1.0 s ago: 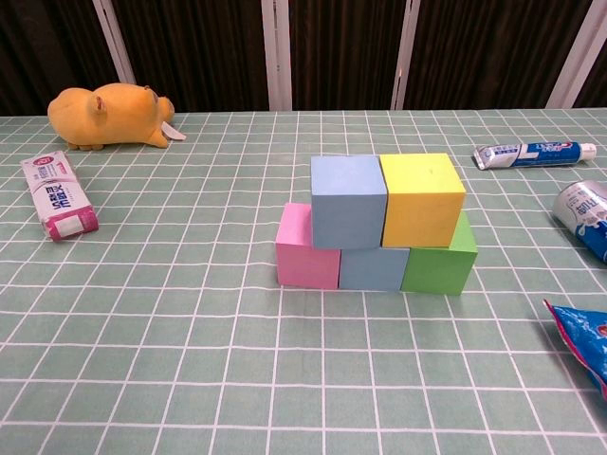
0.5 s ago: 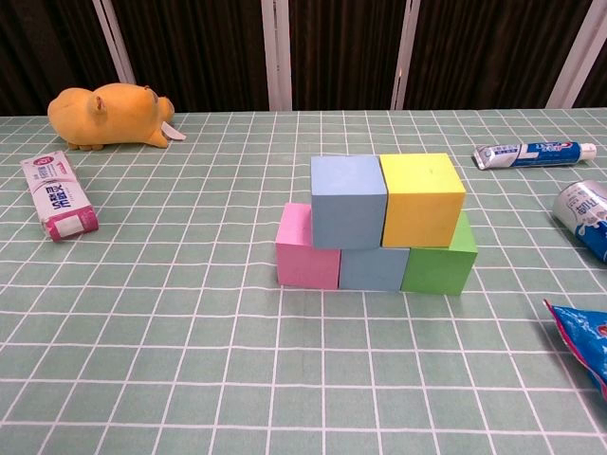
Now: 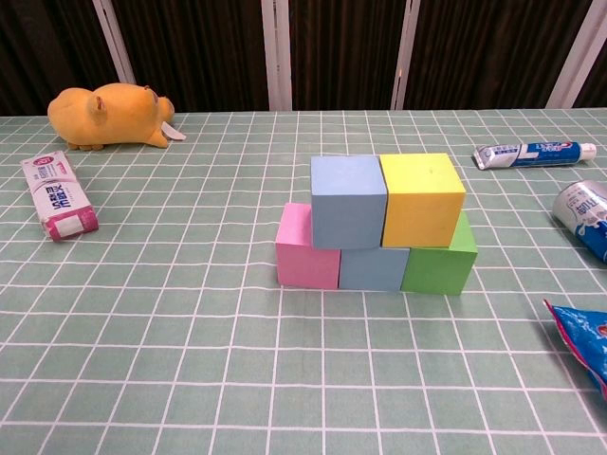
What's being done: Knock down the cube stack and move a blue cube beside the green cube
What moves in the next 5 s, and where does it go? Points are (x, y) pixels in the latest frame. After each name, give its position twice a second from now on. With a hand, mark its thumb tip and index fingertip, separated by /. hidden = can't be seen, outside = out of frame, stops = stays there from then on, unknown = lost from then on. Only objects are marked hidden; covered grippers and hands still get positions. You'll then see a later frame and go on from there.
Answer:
pink cube: (309, 246) (309, 246) (309, 246) (309, 246) (308, 245) (305, 245) (290, 241) (307, 246) stops
blue cube: (348, 201) (348, 201) (348, 201) (348, 201) (346, 200) (341, 199) (313, 184) (216, 258) (224, 224) stops
blue cube: (373, 247) (373, 247) (373, 247) (373, 247) (371, 248) (368, 248) (354, 233) (376, 238) stops
yellow cube: (420, 199) (420, 199) (420, 199) (424, 196) (422, 191) (415, 171) (370, 118) (333, 186) (372, 198) stops
green cube: (435, 249) (435, 249) (435, 249) (439, 245) (441, 243) (444, 233) (432, 173) (453, 134) (494, 144) (470, 181) (468, 192)
five-fingered robot hand: outside (605, 256)/(597, 147) (481, 283)/(474, 174) (427, 285)/(448, 182) (420, 267)/(446, 175) (426, 250)/(450, 179) (413, 188)/(439, 130) (430, 144)/(463, 96) (471, 156)/(503, 107) (457, 189)/(469, 139) (495, 207)/(512, 126)

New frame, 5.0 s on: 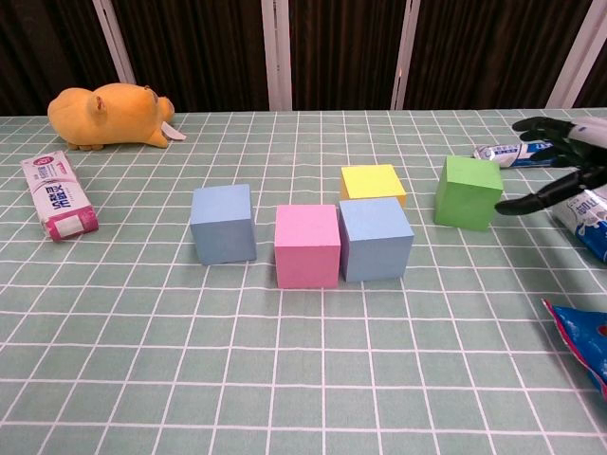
pink cube: (307, 246) (307, 246) (307, 246) (307, 246) (272, 264) stops
blue cube: (376, 238) (376, 238) (376, 238) (376, 238) (334, 254) (354, 254) (391, 195) (436, 114) (380, 145) (362, 155) (361, 172)
yellow cube: (372, 198) (372, 198) (372, 198) (368, 195) (303, 201) (301, 209) stops
five-fingered robot hand: (495, 207)/(512, 126) (521, 313)/(505, 213) (464, 292)/(460, 201) (393, 269)/(396, 182) (327, 273)/(331, 189) (345, 269)/(347, 210) (380, 207)/(392, 157) (420, 124)/(447, 86) (364, 156)/(387, 116) (363, 162)/(402, 84) (480, 121)/(525, 27)

